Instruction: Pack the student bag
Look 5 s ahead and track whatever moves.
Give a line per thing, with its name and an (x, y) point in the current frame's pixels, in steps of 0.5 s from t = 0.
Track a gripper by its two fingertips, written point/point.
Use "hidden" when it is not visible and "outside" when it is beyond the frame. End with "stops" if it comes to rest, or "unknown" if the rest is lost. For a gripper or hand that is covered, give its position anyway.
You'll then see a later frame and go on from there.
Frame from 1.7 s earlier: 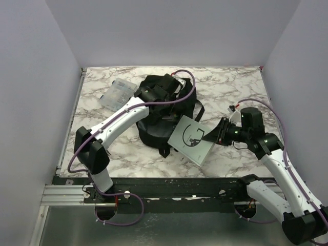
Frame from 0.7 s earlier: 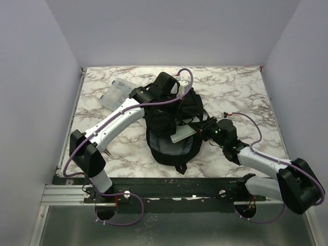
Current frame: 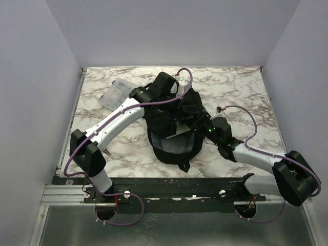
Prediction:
pale grey book: (174, 122) (169, 122) (167, 121) stops
robot's left gripper: (182, 119)/(182, 119) (181, 119)/(181, 119) (179, 119)/(179, 119) (178, 119)/(178, 119) (173, 132)/(173, 132) (170, 137)/(170, 137) (169, 135)/(169, 135) (169, 135)/(169, 135) (168, 132)/(168, 132) (170, 129)/(170, 129) (174, 127)/(174, 127)
robot's right gripper: (185, 120)/(190, 125) (179, 122)/(180, 123) (192, 120)/(199, 121) (200, 116)/(205, 117) (197, 117)/(201, 118) (199, 119)/(200, 120) (202, 119)/(202, 120) (199, 116)/(201, 117) (195, 116)/(196, 118) (191, 119)/(195, 121) (192, 120)/(201, 119)

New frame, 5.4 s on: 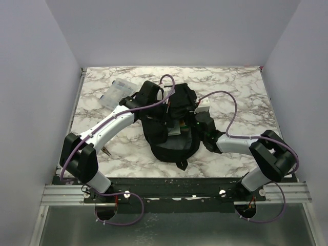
robot's left gripper: (174, 126)/(174, 126) (169, 122)/(169, 122) (170, 123)/(170, 123) (171, 124)/(171, 124) (172, 124)/(172, 124) (172, 123)/(172, 123) (173, 122)/(173, 122) (169, 123)/(179, 124) (187, 108)/(196, 108) (189, 115)/(196, 112) (186, 112)/(195, 109)
robot's right gripper: (187, 112)/(197, 111) (198, 110)/(204, 112) (201, 118)/(207, 120) (186, 120)/(189, 123) (186, 116)/(189, 120) (189, 113)/(192, 116) (191, 110)/(192, 110) (198, 115)/(198, 115) (196, 125)/(196, 125) (195, 145)/(195, 145) (185, 158)/(185, 158)

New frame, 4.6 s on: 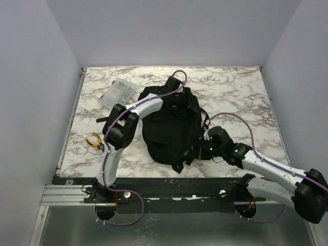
black backpack: (171, 126) (170, 126) (170, 127) (170, 127) (170, 127) (170, 127) (170, 125) (174, 121) stops
robot's left gripper: (189, 115)/(197, 111) (182, 109)/(191, 107) (172, 137)/(181, 138) (176, 148)/(183, 149) (184, 155)/(186, 156) (184, 158)/(184, 158) (183, 158)/(183, 158) (171, 152)/(171, 152) (191, 149)/(191, 149) (197, 163)/(197, 163) (192, 144)/(199, 146)
robot's right gripper: (191, 155)/(191, 155) (183, 161)/(183, 161) (187, 149)/(198, 154) (187, 143)/(198, 150) (185, 140)/(193, 147) (183, 140)/(191, 146) (183, 141)/(188, 145) (202, 131)/(202, 131) (204, 132)/(213, 136) (199, 148)/(200, 148) (198, 151)/(198, 151)

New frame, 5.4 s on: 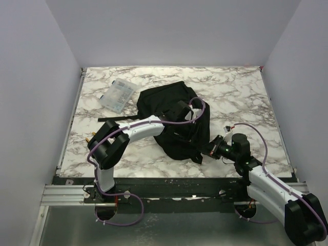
robot's left gripper: (194, 145)/(201, 147) (198, 149)/(200, 149) (197, 148)/(198, 148) (196, 147)/(196, 147) (196, 149)/(196, 149) (183, 147)/(183, 147) (170, 144)/(170, 144) (178, 143)/(178, 143) (157, 134)/(157, 134) (150, 127)/(155, 127) (124, 118)/(137, 123)
robot's right gripper: (198, 149)/(198, 149) (198, 149)/(198, 149) (198, 149)/(198, 149) (199, 148)/(200, 149) (199, 139)/(204, 144) (202, 138)/(202, 138) (204, 125)/(210, 127) (191, 138)/(199, 142) (204, 137)/(204, 137) (205, 128)/(217, 133) (227, 104)/(246, 108)

